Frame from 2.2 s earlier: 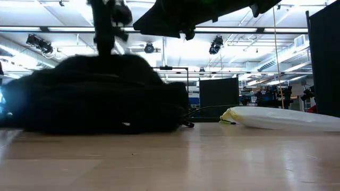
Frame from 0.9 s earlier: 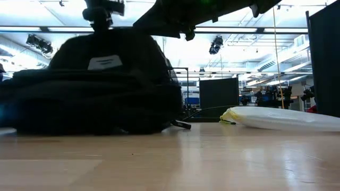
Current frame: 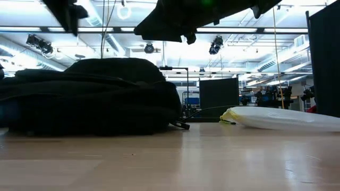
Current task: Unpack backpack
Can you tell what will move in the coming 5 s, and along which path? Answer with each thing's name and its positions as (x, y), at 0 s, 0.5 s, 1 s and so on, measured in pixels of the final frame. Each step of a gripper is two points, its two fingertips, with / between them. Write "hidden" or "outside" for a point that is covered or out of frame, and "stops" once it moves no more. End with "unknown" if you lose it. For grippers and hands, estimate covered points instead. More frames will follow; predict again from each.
black backpack: (88, 100) (88, 100) (88, 100) (88, 100) (89, 98) (98, 89) (105, 79) (113, 83) (105, 86) (96, 90) (95, 99)
left gripper: (68, 32)/(76, 36) (40, 56)/(55, 60) (40, 70)/(54, 66) (30, 69)/(49, 61) (34, 78)/(59, 70) (58, 45)/(68, 43) outside outside outside (71, 8)/(76, 8) (92, 38)/(97, 38)
right gripper: (134, 30)/(135, 34) (134, 30)/(135, 34) (135, 33)/(137, 37) (135, 33)/(137, 37) (134, 30)/(137, 35) (131, 14)/(137, 24) (120, 13)/(127, 26) (102, 47)/(112, 56) (94, 76)/(105, 82) (91, 96)/(101, 101) (92, 99)/(103, 105)

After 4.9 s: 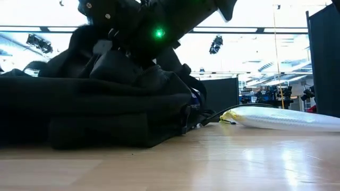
black backpack: (96, 98) (93, 103) (95, 99) (94, 97) (93, 97) (93, 97) (93, 97) (93, 97) (93, 97) (91, 97) (108, 100)
left gripper: (90, 31)/(96, 31) (98, 69)/(104, 69) (107, 78)/(112, 78) (118, 74)/(123, 74) (126, 67)/(132, 67) (126, 59)/(135, 59) (112, 52)/(125, 52) (66, 65)/(81, 63) (56, 84)/(72, 82) (70, 97)/(84, 95) (83, 105)/(92, 103)
right gripper: (93, 98)/(104, 103) (90, 103)/(101, 109) (88, 106)/(99, 111) (89, 108)/(99, 113) (89, 109)/(100, 114) (89, 109)/(100, 114) (89, 109)/(100, 114) (89, 109)/(100, 114) (89, 108)/(100, 113) (89, 108)/(100, 113) (103, 116)/(112, 119)

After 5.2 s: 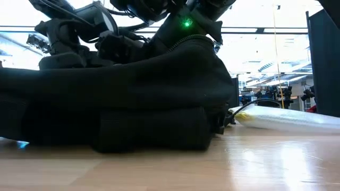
black backpack: (116, 102) (122, 99) (117, 96) (113, 95) (114, 95) (116, 95) (114, 95) (110, 95) stops
flat dark phone with silver edge: hidden hidden hidden hidden (240, 50) (269, 93) (275, 103) stops
left gripper: (88, 109)/(96, 107) (88, 107)/(96, 105) (84, 103)/(92, 101) (83, 101)/(91, 100) (84, 102)/(91, 101) (85, 102)/(93, 101) (79, 94)/(88, 92) (66, 80)/(79, 76) (72, 40)/(92, 32) (88, 30)/(104, 23) (106, 28)/(114, 24)
right gripper: (109, 119)/(117, 122) (109, 116)/(114, 119) (109, 89)/(113, 91) (159, 42)/(163, 45) (222, 43)/(226, 47) (234, 84)/(242, 87) (208, 70)/(219, 71) (166, 33)/(176, 36) outside outside outside

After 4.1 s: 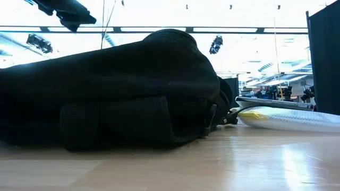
left gripper: (74, 31)/(96, 22) (92, 29)/(106, 23) (110, 28)/(116, 24) (112, 27)/(115, 25) (98, 32)/(100, 31) (103, 53)/(105, 52) (107, 51)/(108, 50) stops
right gripper: outside outside outside (221, 0)/(223, 0) (243, 6)/(245, 7) (241, 33)/(242, 36) (238, 38)/(239, 41) (238, 34)/(239, 37) (237, 40)/(239, 42) (256, 68)/(259, 70) (270, 95)/(274, 98)

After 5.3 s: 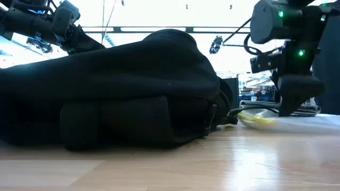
black backpack: (109, 95) (109, 95) (109, 95) (109, 95) (109, 95) (109, 95) (109, 95) (109, 95) (109, 95) (109, 102) (112, 103)
white mesh pouch with yellow trim: (291, 123) (289, 120) (288, 119) (288, 118) (291, 113) (286, 89) (275, 61) (273, 56) (276, 56) (272, 97) (260, 110)
flat dark phone with silver edge: (280, 108) (281, 106) (278, 111) (277, 111) (277, 111) hidden hidden (274, 121) (274, 121) hidden hidden
right gripper: (277, 111)/(282, 116) (280, 108)/(285, 110) (259, 83)/(264, 87) (271, 106)/(279, 117) (274, 109)/(278, 118) (253, 61)/(256, 64) (235, 16)/(237, 19) outside outside (217, 33)/(223, 36) (170, 87)/(177, 91)

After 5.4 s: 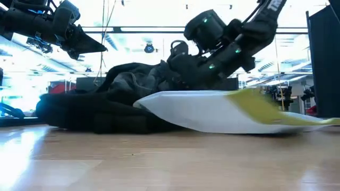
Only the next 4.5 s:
left gripper: (106, 51)/(107, 49) (106, 51)/(107, 49) (106, 51)/(107, 49) (106, 50)/(107, 48) (108, 44)/(109, 42) (111, 33)/(118, 31) (115, 47)/(146, 45) (103, 60)/(148, 56) (92, 93)/(136, 91) (97, 103)/(118, 101)
right gripper: (149, 91)/(152, 94) (154, 59)/(157, 63) (194, 55)/(196, 58) (221, 73)/(223, 76) (226, 83)/(227, 86) (225, 84)/(227, 87) (232, 95)/(235, 99) (229, 94)/(231, 97) (226, 89)/(228, 92) (225, 88)/(227, 91)

